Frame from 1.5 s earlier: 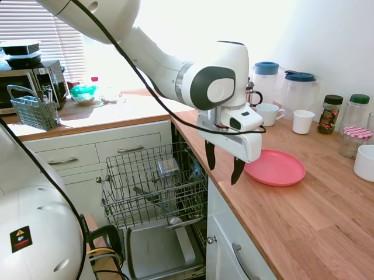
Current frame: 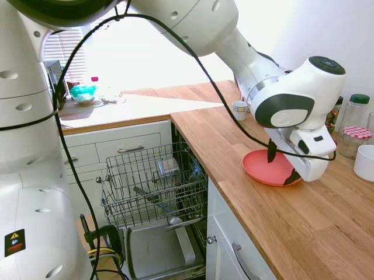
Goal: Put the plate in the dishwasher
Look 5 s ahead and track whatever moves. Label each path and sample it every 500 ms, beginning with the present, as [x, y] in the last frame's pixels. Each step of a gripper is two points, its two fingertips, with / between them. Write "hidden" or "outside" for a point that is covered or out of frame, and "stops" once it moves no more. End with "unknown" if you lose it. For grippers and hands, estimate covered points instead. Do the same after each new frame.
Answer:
pink plastic plate: [274, 167] [272, 166] [270, 164] [263, 160] [262, 149] [206, 132] [156, 120] [146, 143] [137, 161] [132, 163] [130, 166]
robot gripper: [269, 162]/[284, 185] [272, 170]/[282, 186] [273, 175]/[278, 185] [274, 173]/[276, 178] [279, 156]/[280, 162] [219, 128]/[219, 131] [166, 107]/[165, 108] [152, 127]/[151, 128] [141, 142]/[140, 143] [137, 144]/[135, 146] [138, 147]/[133, 149]

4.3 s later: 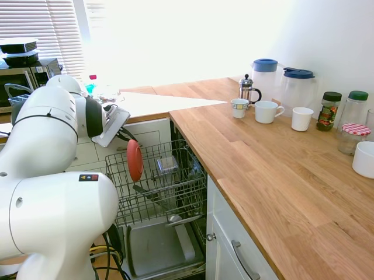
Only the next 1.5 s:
robot gripper: [138, 142]/[136, 143] [137, 147]/[134, 149] [139, 146]/[132, 149] [140, 144]/[130, 148]

